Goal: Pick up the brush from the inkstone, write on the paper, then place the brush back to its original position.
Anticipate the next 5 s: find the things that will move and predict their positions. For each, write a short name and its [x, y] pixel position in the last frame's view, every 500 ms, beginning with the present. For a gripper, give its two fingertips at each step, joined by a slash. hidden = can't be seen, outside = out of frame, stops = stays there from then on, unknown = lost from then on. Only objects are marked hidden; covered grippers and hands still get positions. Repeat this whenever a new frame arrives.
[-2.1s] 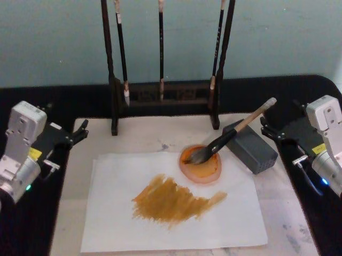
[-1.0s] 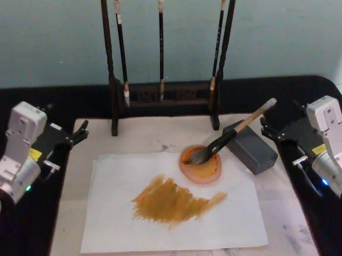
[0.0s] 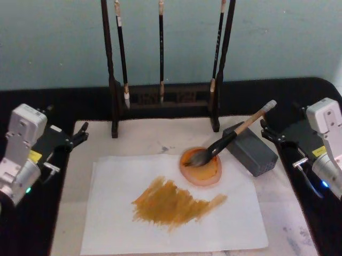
robot's right gripper: [262, 119]/[293, 101] [262, 119]/[293, 101] [263, 118]/[294, 101] [280, 114]/[308, 113] [279, 116]/[294, 131] [261, 105]/[274, 123] [254, 94]/[267, 111] [255, 96]/[265, 110] [259, 101]/[263, 106] [260, 102]/[262, 106] [262, 93]/[265, 97]

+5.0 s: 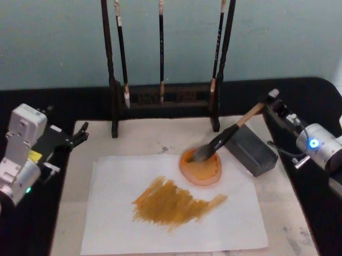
large calligraphy brush with wooden handle: [230, 131] [226, 103] [215, 92] [209, 108] [208, 130] [207, 152] [211, 165] [220, 164] [219, 156] [207, 166] [214, 159]
robot's right gripper: [262, 93]/[265, 97] [256, 57]/[258, 60] [235, 28]/[238, 29] [217, 64]/[221, 62] [217, 85]/[222, 82] [209, 114]/[214, 109] [197, 128]/[202, 122] [215, 120]/[219, 115] [217, 109]/[222, 104] [197, 123]/[202, 117] [219, 114]/[224, 110]

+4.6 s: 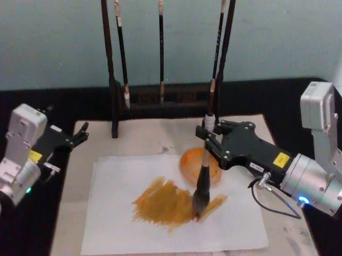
large calligraphy brush with wooden handle: [205, 169] [217, 156] [221, 150] [206, 163] [216, 156] [216, 139] [215, 121] [214, 114] [215, 116] [221, 128] [227, 139]
robot's right gripper: [198, 124]/[202, 119] [222, 112]/[227, 108] [218, 103]/[223, 98] [196, 125]/[201, 120] [215, 117]/[220, 113] [218, 115]/[223, 111] [218, 78]/[224, 74] [216, 60]/[221, 57] [241, 63]/[245, 64] [264, 87]/[266, 91] [261, 102]/[263, 105]

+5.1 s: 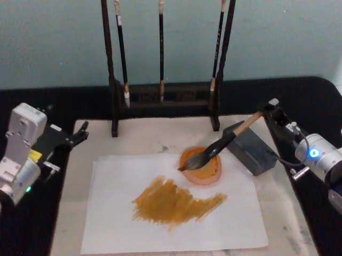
robot's right gripper: [261, 103]/[263, 107] [265, 110]/[267, 114] [265, 107]/[267, 111] [265, 106]/[267, 110] [264, 104]/[268, 110] [262, 98]/[270, 115] [263, 97]/[273, 119] [294, 83]/[319, 95] [263, 99]/[301, 88] [258, 129]/[294, 121] [261, 129]/[297, 121]

